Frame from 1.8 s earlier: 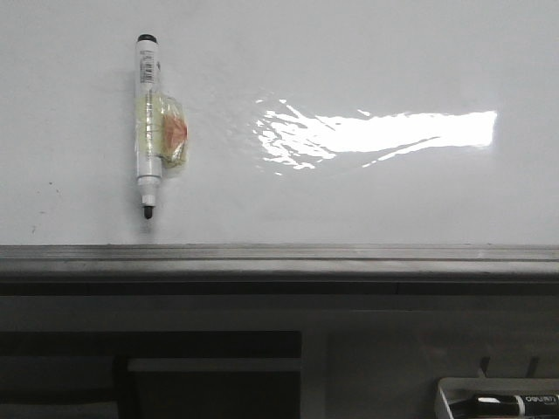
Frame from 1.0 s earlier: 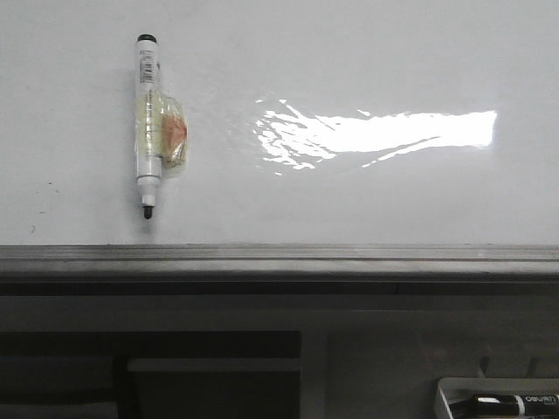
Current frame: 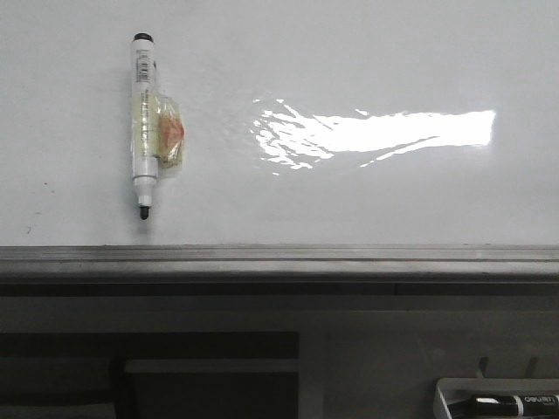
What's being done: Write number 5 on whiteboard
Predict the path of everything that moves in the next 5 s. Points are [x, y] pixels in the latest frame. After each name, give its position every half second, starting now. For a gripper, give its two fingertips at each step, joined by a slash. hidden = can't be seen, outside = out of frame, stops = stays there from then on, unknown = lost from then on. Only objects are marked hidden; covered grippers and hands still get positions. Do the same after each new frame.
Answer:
white marker with taped red magnet: [151, 126] [151, 126] [151, 126] [151, 126] [170, 127] [187, 121] [194, 117] [185, 130] [181, 133] [192, 110] [301, 78]
left gripper: outside outside outside [180, 186]/[136, 199] [159, 207]/[130, 207] [131, 226]/[117, 181] [118, 232]/[109, 161] [107, 246]/[101, 173] [92, 231]/[95, 151] [82, 158]/[101, 67] outside
right gripper: outside outside outside outside outside [348, 74]/[336, 26] [184, 109]/[211, 81] [93, 148]/[131, 131] [115, 148]/[139, 131] [125, 106]/[149, 100] [252, 67]/[269, 64]

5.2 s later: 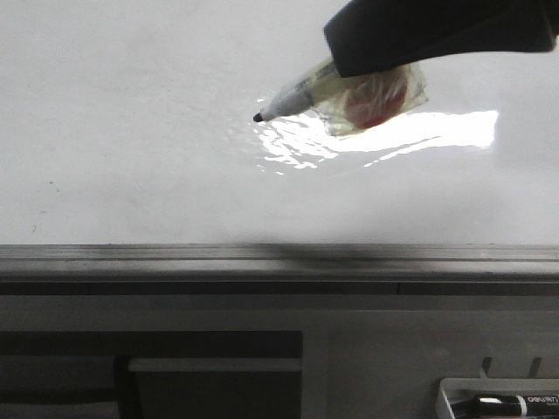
white marker with taped red magnet: [371, 63] [321, 40] [319, 46] [320, 58] [318, 77] [307, 101] [329, 106] [361, 128] [315, 149] [324, 17] [328, 39]
right gripper: [335, 52]/[347, 48] [295, 24]/[306, 24] [295, 33]/[306, 34] [296, 46]/[308, 46] [295, 63]/[307, 63] [284, 86]/[297, 86] [307, 91]/[318, 90] [339, 114]/[349, 112] [290, 136]/[302, 133] [298, 4]/[310, 4] [306, 26]/[316, 26]

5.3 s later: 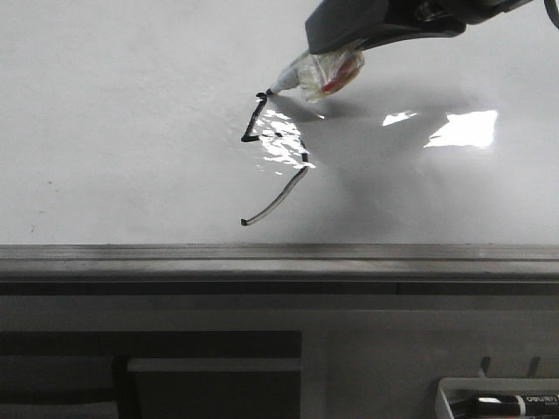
white marker with taped red magnet: [330, 52] [331, 51] [338, 51] [377, 50] [423, 46] [293, 2] [256, 1] [237, 26] [245, 59] [245, 55] [208, 39]
left gripper: outside outside outside outside outside outside [142, 79]/[173, 24] [164, 117]/[176, 61] [194, 169]/[179, 109] [194, 166]/[179, 106] [187, 131]/[166, 104]
right gripper: [310, 38]/[321, 38] [311, 37]/[321, 37] [317, 37]/[328, 37] [355, 37]/[365, 37] [403, 33]/[411, 33] outside outside outside [190, 49]/[212, 37] [189, 47]/[212, 35] outside

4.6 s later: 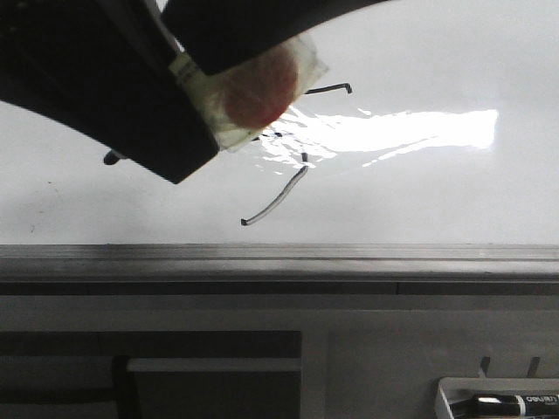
white marker with taped red magnet: [246, 52] [199, 36] [173, 32] [180, 46] [184, 60] [184, 73] [181, 81] stops
left gripper: [196, 164]/[180, 105] [185, 123]/[163, 104] [185, 101]/[158, 107] [199, 111]/[172, 118] [211, 111]/[174, 121] [229, 105]/[173, 121] [177, 57]/[124, 64] outside outside outside outside

